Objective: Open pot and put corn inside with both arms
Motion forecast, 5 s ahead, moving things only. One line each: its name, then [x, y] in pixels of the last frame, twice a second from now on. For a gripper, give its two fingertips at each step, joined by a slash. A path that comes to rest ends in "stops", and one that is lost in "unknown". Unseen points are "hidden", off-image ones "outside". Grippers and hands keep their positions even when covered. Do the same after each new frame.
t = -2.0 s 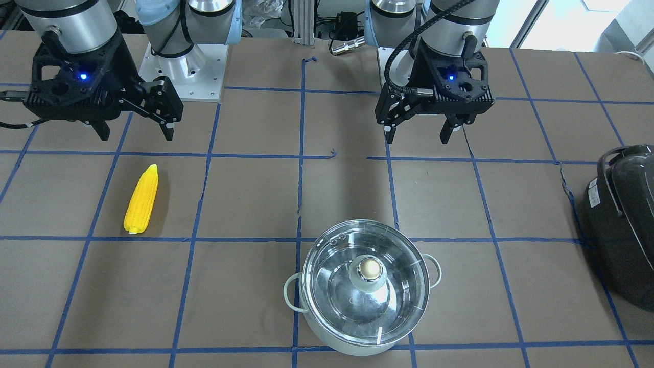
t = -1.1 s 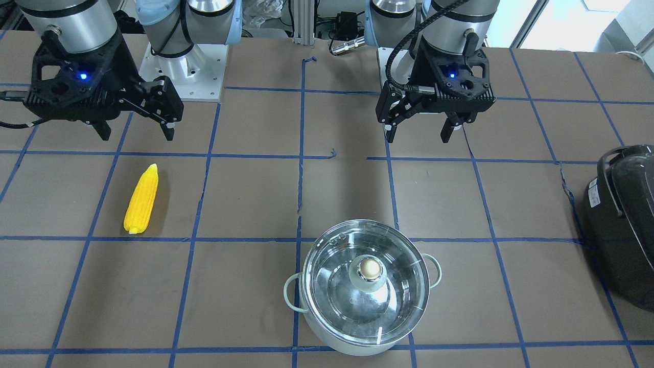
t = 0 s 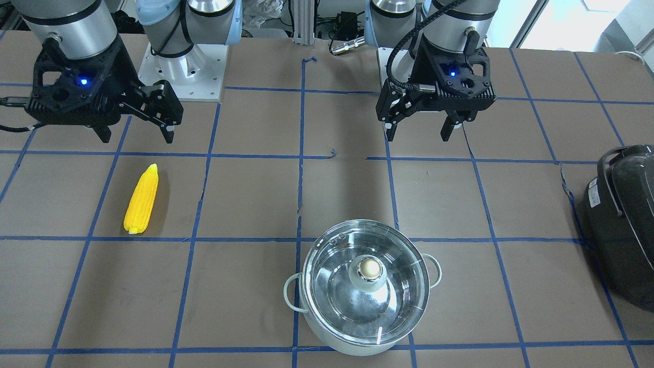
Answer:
glass pot lid: [366, 280] [366, 280] [366, 280] [366, 280] [366, 280] [366, 280] [366, 280] [372, 282] [405, 290] [437, 299] [482, 279]
robot's left gripper: [440, 139]/[391, 139] [441, 139]/[391, 139] [442, 138]/[392, 139] [443, 140]/[394, 140] [441, 172]/[392, 174] [431, 250]/[381, 256] [400, 281]/[352, 289] [385, 280]/[346, 284] [379, 279]/[355, 281] [446, 294]/[422, 296] [539, 280]/[516, 279]
robot's right gripper: [169, 140]/[111, 139] [167, 143]/[109, 142] [146, 148]/[88, 146] [128, 156]/[75, 152] [122, 183]/[74, 178] [145, 207]/[105, 203] [157, 211]/[120, 208] [159, 211]/[122, 209] [157, 212]/[128, 211] [155, 213]/[131, 212] [150, 213]/[135, 213]

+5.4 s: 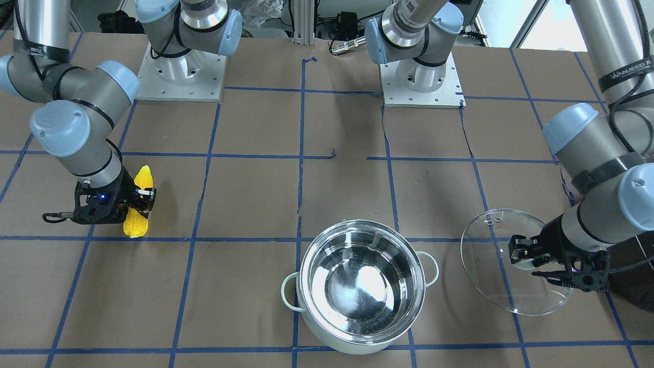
yellow corn cob: [139, 202] [144, 214] [216, 236] [299, 258] [356, 275] [362, 280] [367, 284] stops
glass pot lid: [517, 262] [501, 253] stops
robot's left gripper: [531, 260]/[511, 258] [515, 253]/[497, 250] [523, 252]/[489, 246] [532, 228]/[493, 219] [532, 182]/[482, 170] [520, 148]/[466, 141] [495, 143]/[445, 144] [482, 146]/[433, 147] [475, 145]/[425, 145] stops
robot's right gripper: [147, 216]/[133, 217] [150, 229]/[134, 231] [232, 251]/[215, 253] [326, 274]/[307, 276] [365, 280]/[348, 281] [374, 288]/[357, 289] [385, 286]/[351, 290] [379, 273]/[330, 281] [263, 223]/[210, 233] [182, 129]/[126, 140] [179, 103]/[123, 113]

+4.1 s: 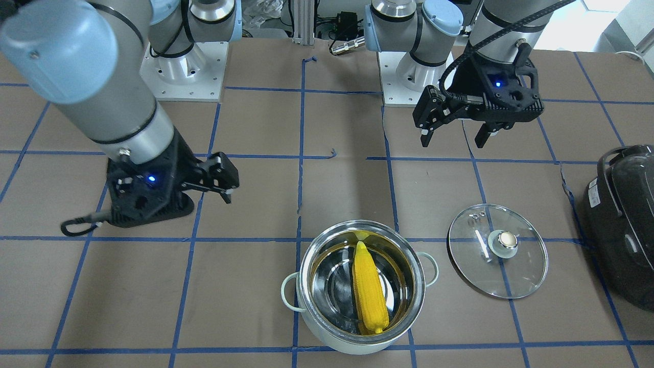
robot's left gripper: [475, 145]/[425, 144] [474, 144]/[424, 143] [475, 144]/[426, 144] [479, 147]/[429, 146] [475, 148]/[425, 147] [473, 150]/[423, 148] [471, 150]/[422, 147] [472, 150]/[423, 148] [476, 163]/[427, 161] [475, 162]/[426, 160] [473, 150]/[423, 147]
robot's right gripper: [234, 203]/[180, 214] [181, 117]/[125, 127] [175, 105]/[118, 114] [161, 124]/[100, 128] [159, 133]/[98, 136] [159, 134]/[98, 135] [160, 133]/[100, 133] [169, 131]/[110, 130] [171, 132]/[112, 131] stops

